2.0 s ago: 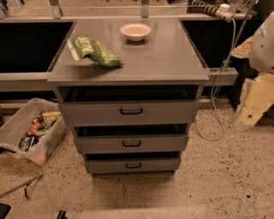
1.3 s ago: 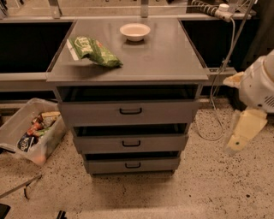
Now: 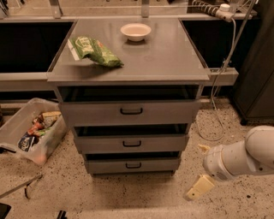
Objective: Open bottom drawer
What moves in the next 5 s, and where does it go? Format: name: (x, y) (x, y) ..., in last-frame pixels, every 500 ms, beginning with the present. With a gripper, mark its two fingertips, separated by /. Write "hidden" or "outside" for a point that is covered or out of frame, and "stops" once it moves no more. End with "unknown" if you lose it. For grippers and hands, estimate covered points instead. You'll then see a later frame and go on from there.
robot gripper with yellow fingers: (198, 146)/(186, 198) (196, 151)/(184, 200) (193, 156)/(181, 201) (191, 163)/(179, 204) (186, 168)/(174, 207) (180, 170)/(169, 209) (169, 170)/(162, 207) (166, 174)/(156, 208) (163, 173)/(153, 206) (161, 169)/(151, 202) (159, 165)/(149, 198)

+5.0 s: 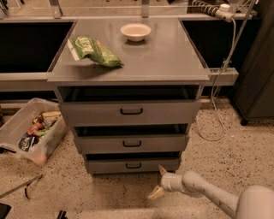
robot gripper with yellow fingers: (159, 165)/(149, 198) (156, 159)/(147, 192) (154, 152)/(145, 186) (155, 152)/(146, 182) (155, 151)/(148, 181) (156, 152)/(149, 183) (156, 153)/(149, 185) (156, 154)/(149, 186) (156, 156)/(148, 188) (154, 158)/(147, 191) (154, 159)/(146, 192)

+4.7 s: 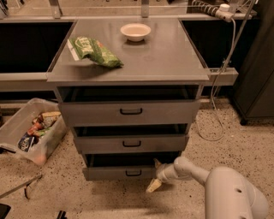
grey drawer with black handle: (132, 167) (132, 167) (131, 168) (131, 170) (132, 172) (132, 172) (132, 173) (132, 175) (132, 175) (132, 176) (131, 178)
robot gripper with yellow fingers: (154, 159)/(147, 192) (154, 159)/(146, 192) (153, 161)/(146, 195) (154, 165)/(146, 199) (155, 167)/(147, 201) (155, 168)/(147, 202) (155, 170)/(148, 204) (155, 173)/(148, 207) (154, 174)/(148, 208) (154, 175)/(147, 210) (154, 178)/(146, 213)

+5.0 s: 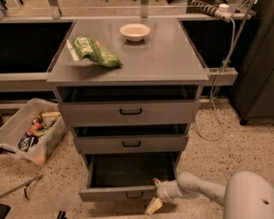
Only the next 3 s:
grey drawer with black handle: (131, 178) (132, 179) (132, 179) (132, 181) (132, 183) (132, 185) (132, 186)
robot gripper with yellow fingers: (154, 178)/(146, 213) (153, 180)/(145, 216) (153, 181)/(145, 217) (153, 185)/(146, 217) (153, 189)/(146, 217) (153, 192)/(147, 217) (152, 194)/(146, 217)

